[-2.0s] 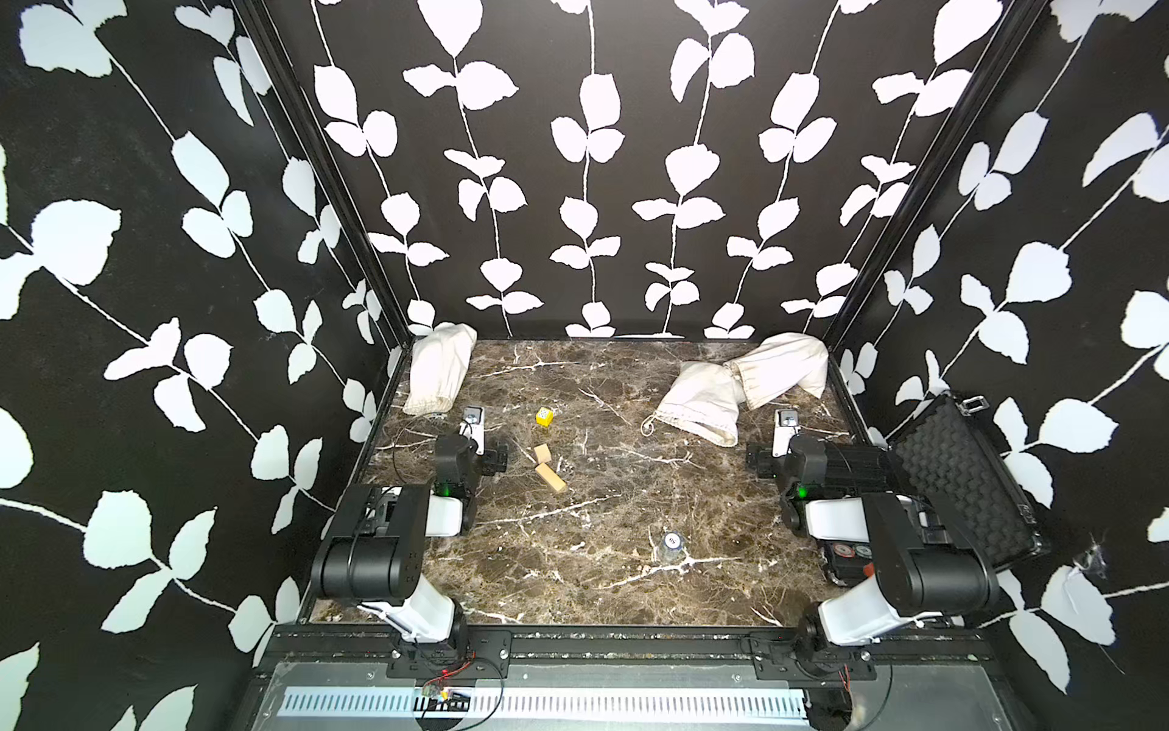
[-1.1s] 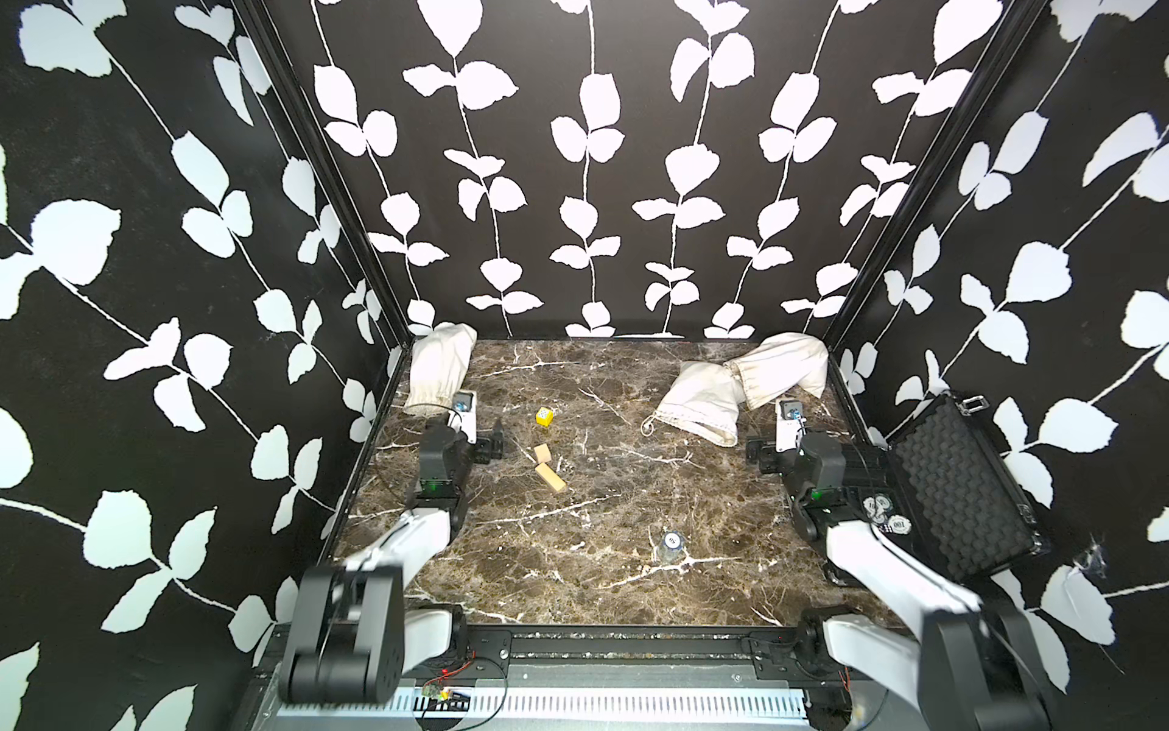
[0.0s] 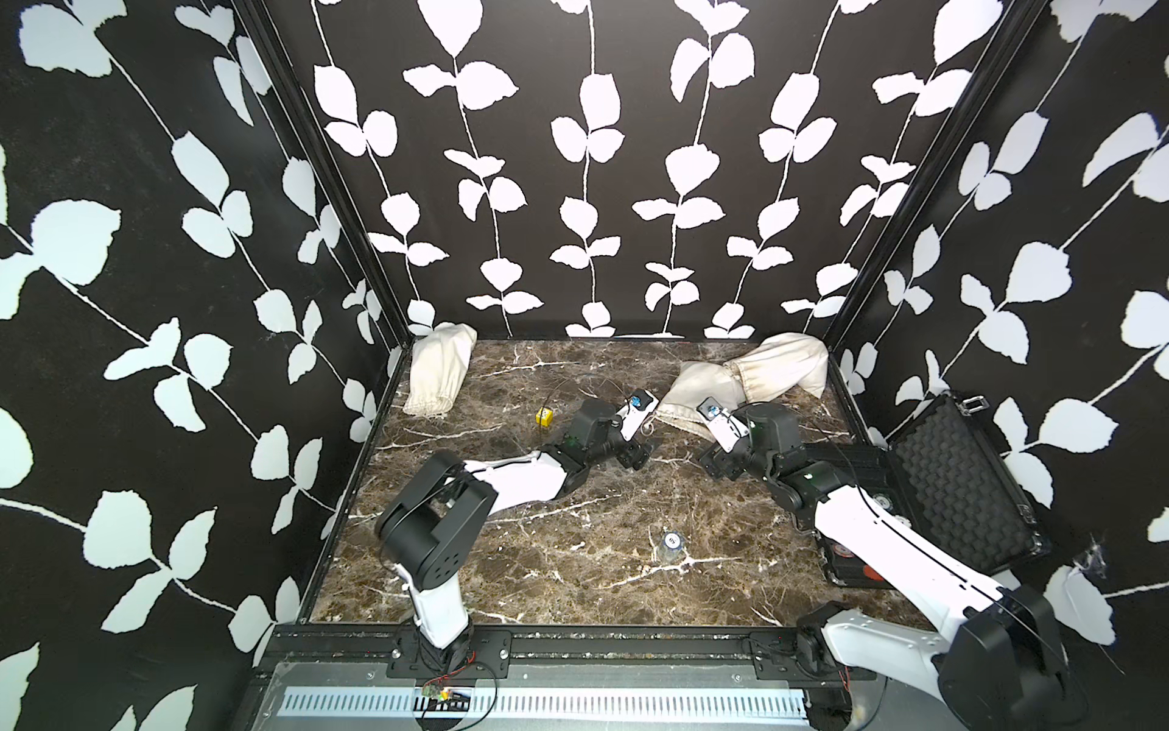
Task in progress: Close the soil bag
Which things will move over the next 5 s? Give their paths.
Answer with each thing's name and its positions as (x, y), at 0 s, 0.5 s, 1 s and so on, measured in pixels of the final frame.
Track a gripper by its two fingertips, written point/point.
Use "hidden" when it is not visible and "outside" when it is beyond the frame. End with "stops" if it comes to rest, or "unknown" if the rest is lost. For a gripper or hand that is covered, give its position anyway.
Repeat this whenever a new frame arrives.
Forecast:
cream drawstring cloth bag: (701, 402) (700, 402) (694, 406) (681, 409) (680, 411) (680, 413) (682, 409) (684, 401) (680, 414) (665, 425) (658, 430)
robot's left gripper: (637, 415)/(663, 441) (653, 424)/(654, 425) (640, 406)/(641, 407) (615, 389)/(616, 390) (633, 386)/(634, 386) (610, 378)/(611, 379) (593, 368)/(594, 369) (570, 330)/(571, 331) (552, 377)/(553, 377) (547, 354)/(548, 354) (550, 354)/(551, 354)
robot's right gripper: (700, 448)/(730, 413) (691, 446)/(719, 409) (685, 417)/(689, 410) (672, 424)/(691, 401) (628, 400)/(648, 372) (647, 382)/(648, 381) (684, 380)/(689, 376) (694, 331)/(700, 325) (697, 396)/(697, 396) (669, 418)/(696, 391) (584, 411)/(605, 376)

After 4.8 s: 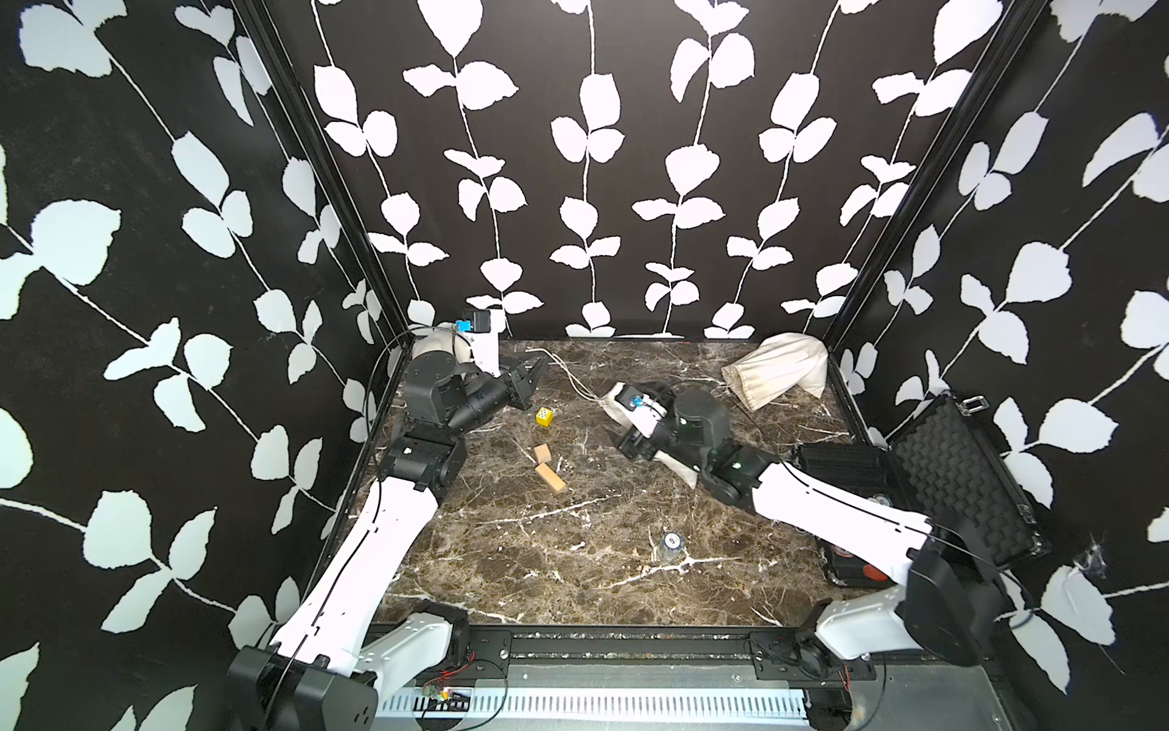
cream drawstring cloth bag: (656, 428) (661, 433) (674, 434) (698, 437) (703, 443) (683, 439) (677, 441) stops
robot's left gripper: (550, 354)/(551, 354) (541, 359)/(542, 359) (546, 389)/(547, 389) (491, 342)/(492, 342) (555, 379)/(566, 381) (615, 383)/(636, 403) (628, 391)/(639, 404) (631, 395)/(642, 411) (642, 395)/(652, 414) (652, 407)/(653, 408) (632, 404)/(633, 405)
robot's right gripper: (607, 426)/(632, 386) (593, 386)/(596, 381) (637, 383)/(638, 381) (771, 364)/(773, 362) (712, 395)/(713, 395) (646, 384)/(647, 383) (632, 396)/(632, 395) (635, 399)/(636, 398) (634, 398)/(634, 397) (646, 400)/(646, 399) (667, 403)/(668, 401)

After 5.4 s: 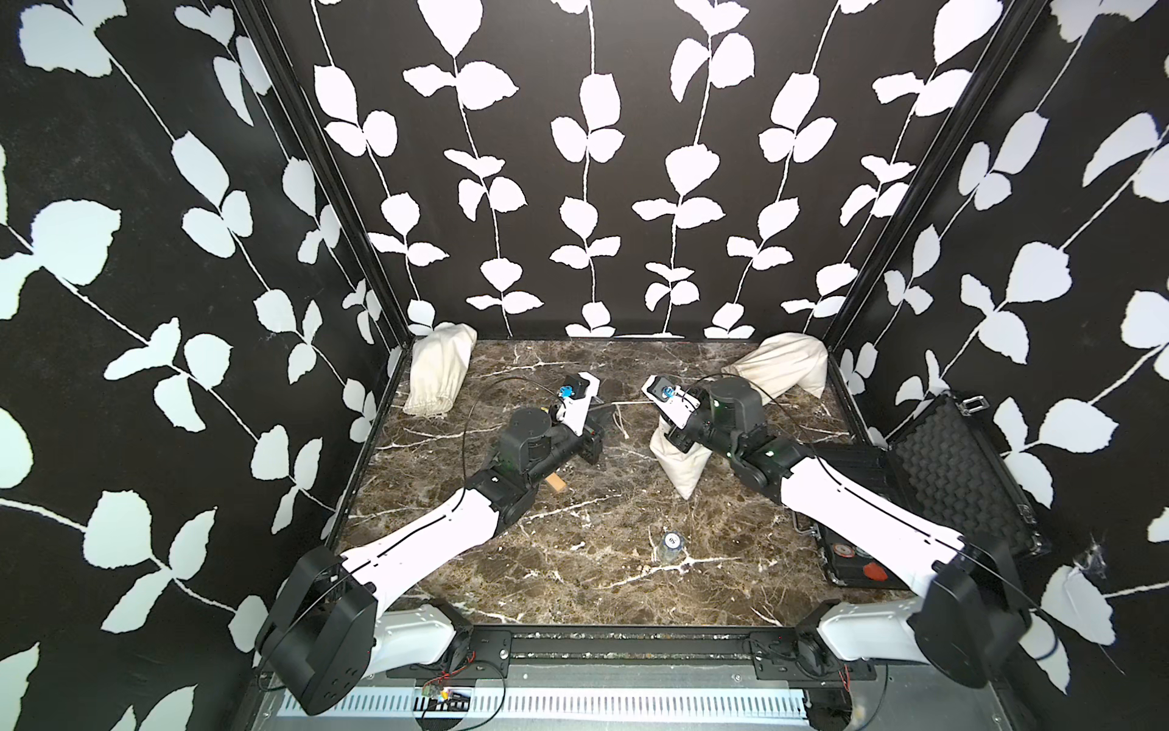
cream drawstring cloth bag: (683, 450) (638, 443) (582, 453) (563, 457) stops
cream drawstring cloth bag: (778, 367) (778, 367) (778, 367) (776, 368) (751, 387) (718, 410) (701, 418) (701, 418) (699, 417) (682, 425) (663, 435)
robot's left gripper: (610, 405)/(611, 406) (515, 396)/(516, 396) (430, 456)/(431, 456) (455, 422)/(492, 413) (541, 394)/(580, 404) (634, 424)/(663, 441) (651, 438)/(667, 445) (660, 439)/(675, 445) (663, 440)/(664, 440) (654, 374)/(654, 374) (661, 378)/(661, 378)
robot's right gripper: (658, 401)/(660, 397) (671, 402)/(689, 379) (737, 398)/(772, 378) (751, 391)/(761, 384) (760, 366)/(760, 366) (703, 407)/(703, 407) (689, 411)/(689, 411) (689, 410)/(689, 410) (698, 411)/(701, 409) (684, 405)/(714, 381) (653, 397)/(680, 367)

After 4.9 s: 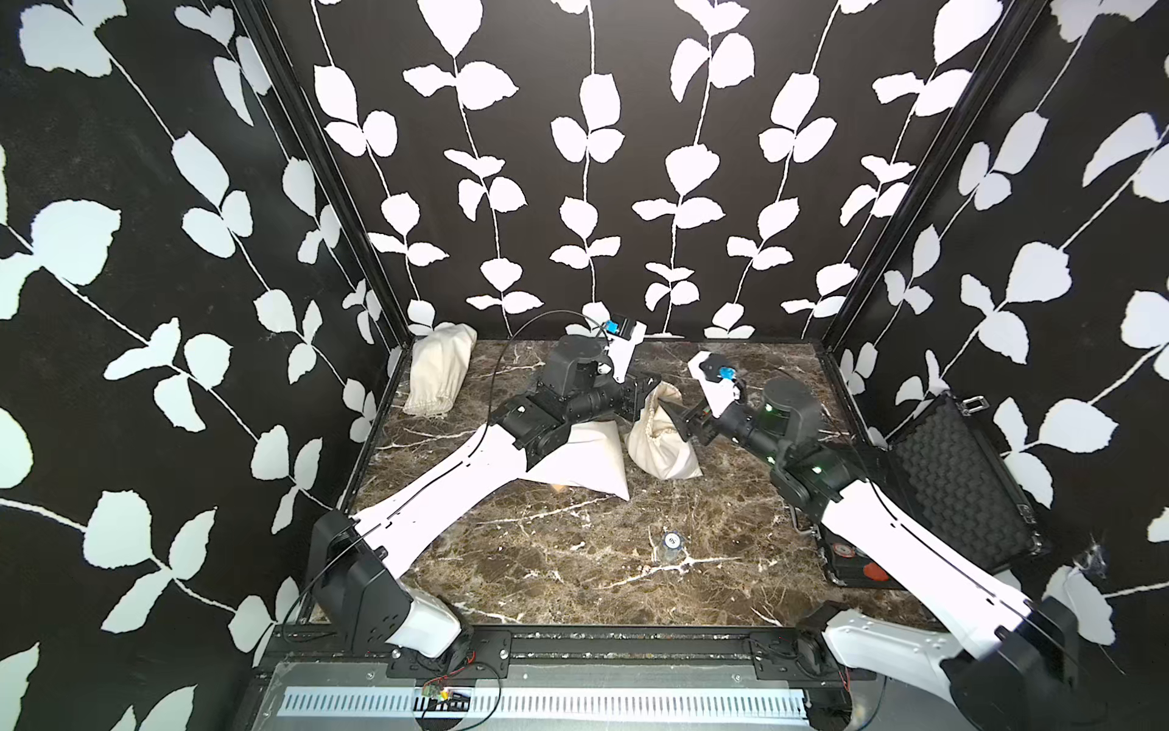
cream drawstring cloth bag: (663, 435) (663, 433) (663, 420) (658, 420) (656, 424) (667, 422) (707, 432) (677, 423) (661, 417) (664, 417) (671, 423)
robot's left gripper: (660, 379)/(661, 380) (640, 368)/(641, 368) (599, 349)/(600, 349) (603, 344)/(604, 345) (600, 344)/(601, 344) (575, 357)/(575, 357) (567, 371)/(568, 371) (528, 402)/(529, 402) (522, 393)/(523, 393) (519, 392)/(519, 392) (515, 411)/(516, 411)
robot's right gripper: (661, 399)/(691, 367) (659, 376)/(669, 365) (675, 377)/(687, 366) (611, 391)/(635, 361) (620, 370)/(628, 362) (681, 357)/(686, 353) (689, 382)/(691, 379) (654, 426)/(671, 399) (594, 432)/(608, 394) (593, 408)/(597, 399) (626, 403)/(629, 398)

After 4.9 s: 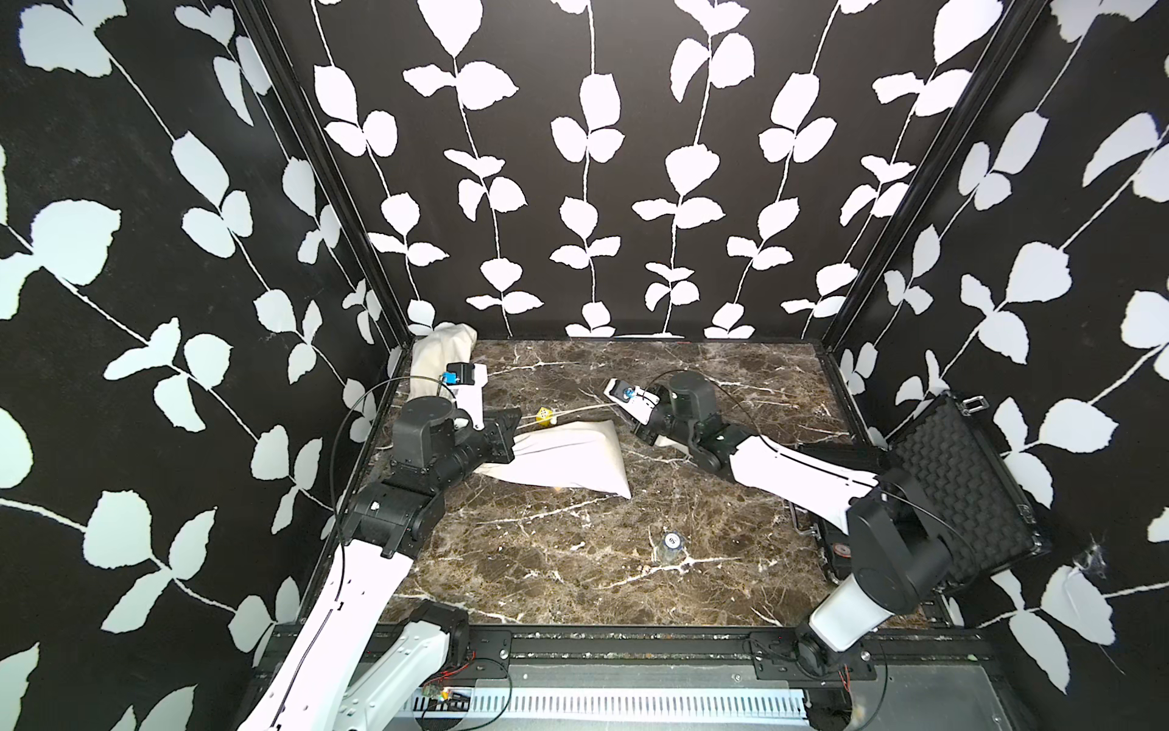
robot's left gripper: (514, 411)/(516, 411) (517, 398)/(518, 399) (527, 427)/(528, 427) (573, 409)/(599, 421) (624, 401)/(646, 421) (645, 410)/(646, 411) (623, 406)/(623, 407) (584, 410)/(585, 410) (592, 402)/(592, 402) (590, 397)/(591, 397) (582, 400)/(583, 400)
robot's right gripper: (621, 404)/(624, 398) (642, 386)/(644, 383) (638, 414)/(639, 411) (649, 401)/(651, 399) (649, 407)/(650, 404) (652, 405)/(655, 401) (655, 408)/(660, 402) (670, 399)/(674, 394) (654, 428)/(673, 404) (594, 410)/(610, 385) (595, 393)/(597, 389)

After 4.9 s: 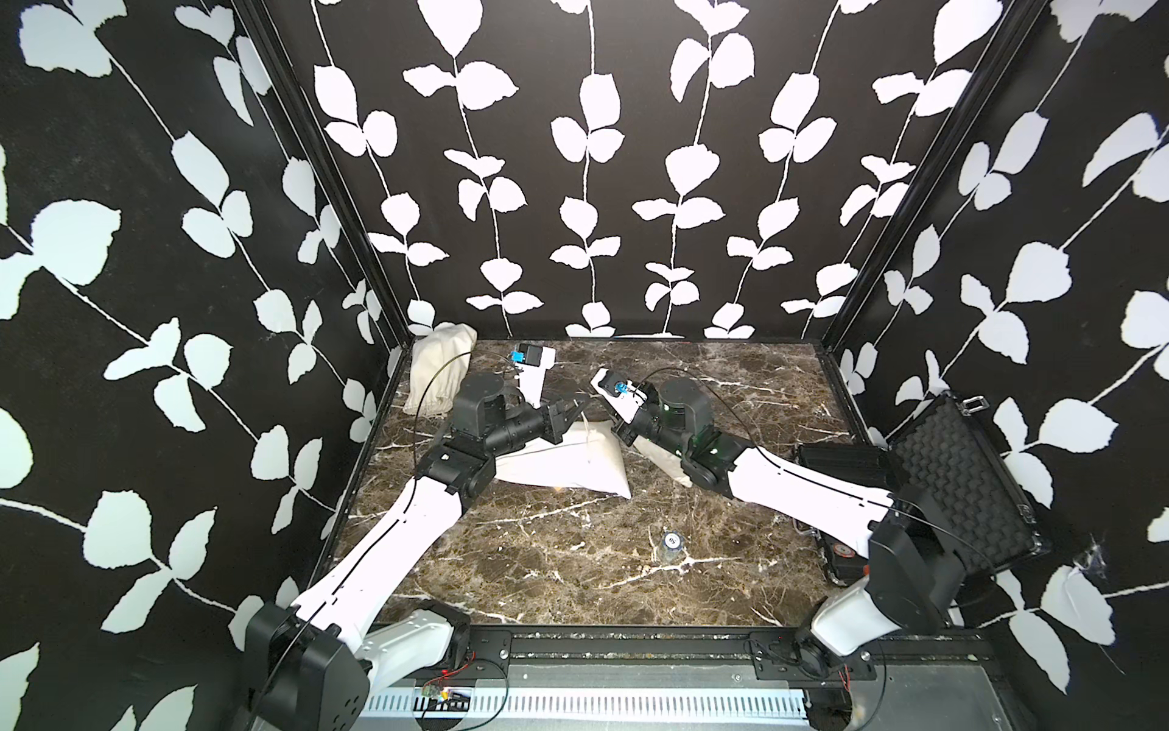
cream drawstring cloth bag: (665, 442) (670, 441) (684, 444) (696, 443) stops
cream drawstring cloth bag: (438, 369) (438, 369) (438, 369) (438, 369) (438, 369) (441, 368) (543, 380) (610, 395) (625, 400) stops
robot's left gripper: (588, 398)/(589, 398) (572, 403)/(573, 404) (539, 385)/(540, 385) (453, 399)/(492, 394) (430, 397)/(468, 393) (455, 390)/(456, 390) (530, 322)/(530, 322) (646, 363)/(647, 363) (660, 380)/(660, 380) stops
robot's right gripper: (598, 393)/(601, 388) (608, 394)/(611, 390) (696, 421)/(702, 415) (679, 422)/(712, 390) (686, 437)/(720, 405) (688, 435)/(723, 404) (688, 438)/(723, 407) (687, 439)/(723, 406) (661, 457)/(685, 424) (639, 424)/(656, 402) (650, 411)/(650, 411)

